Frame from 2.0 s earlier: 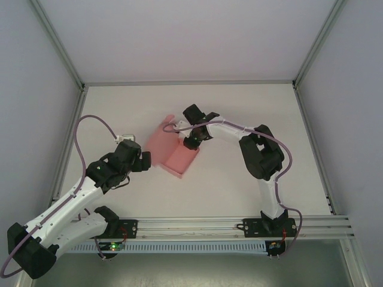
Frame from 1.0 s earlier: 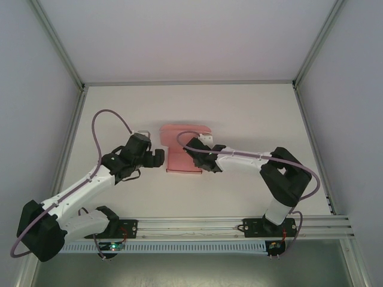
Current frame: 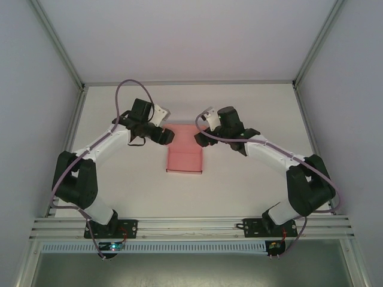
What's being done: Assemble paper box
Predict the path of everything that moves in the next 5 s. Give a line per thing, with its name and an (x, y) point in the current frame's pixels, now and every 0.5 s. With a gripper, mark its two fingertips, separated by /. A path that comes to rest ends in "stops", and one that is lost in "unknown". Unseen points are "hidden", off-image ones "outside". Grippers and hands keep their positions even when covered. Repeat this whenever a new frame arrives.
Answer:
pink paper box: (185, 149) (186, 149) (186, 147) (188, 145) (188, 141) (188, 147) (186, 154) (184, 161) (184, 163) (185, 164) (187, 160)
robot's left gripper: (159, 128)/(172, 135) (165, 133)/(170, 137) (169, 134)/(169, 134) (169, 131)/(169, 131) (174, 128)/(174, 128) (173, 136)/(173, 136) (173, 145)/(174, 145) (161, 155)/(178, 157) (156, 147)/(176, 146) (157, 152)/(177, 147) (162, 158)/(178, 154)
robot's right gripper: (197, 134)/(209, 125) (200, 136)/(206, 132) (205, 135)/(207, 134) (203, 132)/(204, 132) (205, 128)/(205, 128) (204, 137)/(205, 137) (205, 145)/(205, 145) (203, 150)/(203, 150) (203, 152)/(203, 152) (203, 155)/(204, 155) (202, 162)/(209, 160)

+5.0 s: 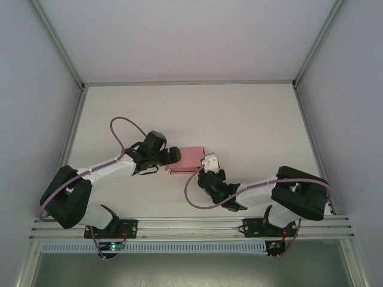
pink paper box: (187, 160) (188, 159) (189, 159) (189, 159) (188, 160) (187, 160) (186, 158) (191, 156) (198, 154) (205, 151) (203, 152)
robot's left gripper: (162, 158)/(178, 154) (165, 158)/(179, 155) (171, 158)/(180, 156) (174, 156)/(177, 155) (171, 156)/(173, 156) (171, 156)/(172, 156) (170, 156)/(171, 155) (167, 139)/(183, 140) (188, 149)/(201, 169) (191, 145)/(199, 165) (194, 148)/(198, 160)
robot's right gripper: (202, 162)/(209, 160) (204, 172)/(222, 167) (214, 169)/(234, 166) (210, 163)/(229, 162) (203, 154)/(220, 155) (197, 155)/(209, 158) (196, 152)/(202, 153) (199, 147)/(204, 149) (215, 139)/(220, 143) (216, 145)/(220, 151) (215, 147)/(220, 154)

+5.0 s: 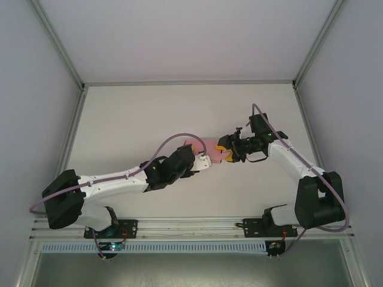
pink paper box: (203, 152) (207, 152) (198, 164) (196, 166) (197, 166) (198, 165) (199, 165) stops
robot's left gripper: (194, 148)/(198, 160) (198, 151)/(201, 160) (190, 161)/(191, 170) (189, 163)/(190, 171) (190, 162)/(192, 171) stops
robot's right gripper: (215, 147)/(220, 154) (215, 141)/(226, 156) (231, 121)/(245, 125) (217, 140)/(228, 138) (214, 150)/(223, 147) (214, 152)/(221, 149) (213, 153)/(223, 146) (215, 157)/(221, 153) (218, 154)/(222, 151) (219, 153)/(219, 152) (219, 151)/(219, 151)

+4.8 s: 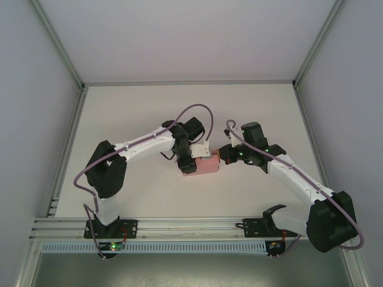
robot's left gripper: (191, 161)/(193, 170) (192, 161)/(193, 168) (192, 161)/(194, 169) (192, 161)/(194, 169) (191, 153)/(197, 173) (190, 149)/(198, 169) (173, 146)/(187, 158) (178, 150)/(184, 154) (183, 154)/(183, 154) (186, 153)/(186, 153) (185, 152)/(185, 152)

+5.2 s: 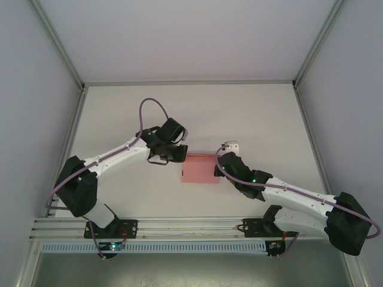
pink paper box: (200, 168) (202, 171) (202, 162) (204, 163) (207, 167) stops
robot's left gripper: (184, 157)/(185, 157) (186, 160)/(186, 160) (185, 155)/(186, 155) (187, 155)/(187, 155) (190, 157)/(190, 157) (192, 159)/(192, 159) (192, 159)/(192, 159) (188, 160)/(194, 164) (178, 159)/(197, 172) (179, 154)/(196, 154) (186, 158)/(195, 158)
robot's right gripper: (218, 157)/(218, 157) (220, 159)/(220, 159) (220, 154)/(220, 154) (220, 154)/(221, 154) (212, 159)/(225, 157) (216, 154)/(234, 155) (222, 159)/(239, 163) (222, 160)/(238, 164) (221, 161)/(234, 164) stops

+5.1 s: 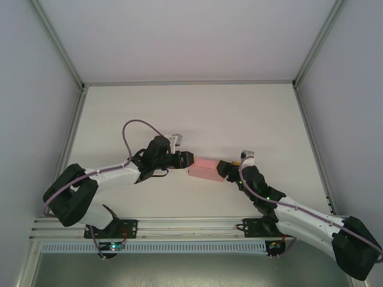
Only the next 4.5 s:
pink paper box: (206, 169) (208, 168) (208, 167) (209, 168) (210, 168) (210, 168) (210, 168) (209, 158) (208, 147) (201, 143)
robot's left gripper: (188, 158)/(195, 157) (192, 156)/(194, 156) (193, 155)/(195, 155) (194, 154)/(199, 156) (185, 154)/(201, 158) (171, 140)/(191, 143) (142, 150)/(164, 152) (135, 153)/(158, 153) (132, 154)/(155, 154) (129, 155)/(152, 154)
robot's right gripper: (220, 160)/(232, 162) (221, 160)/(228, 160) (222, 159)/(225, 159) (224, 160)/(228, 160) (222, 161)/(233, 161) (210, 154)/(229, 148) (199, 170)/(210, 151) (208, 173)/(212, 161) (209, 155)/(212, 147) (202, 147)/(202, 140)

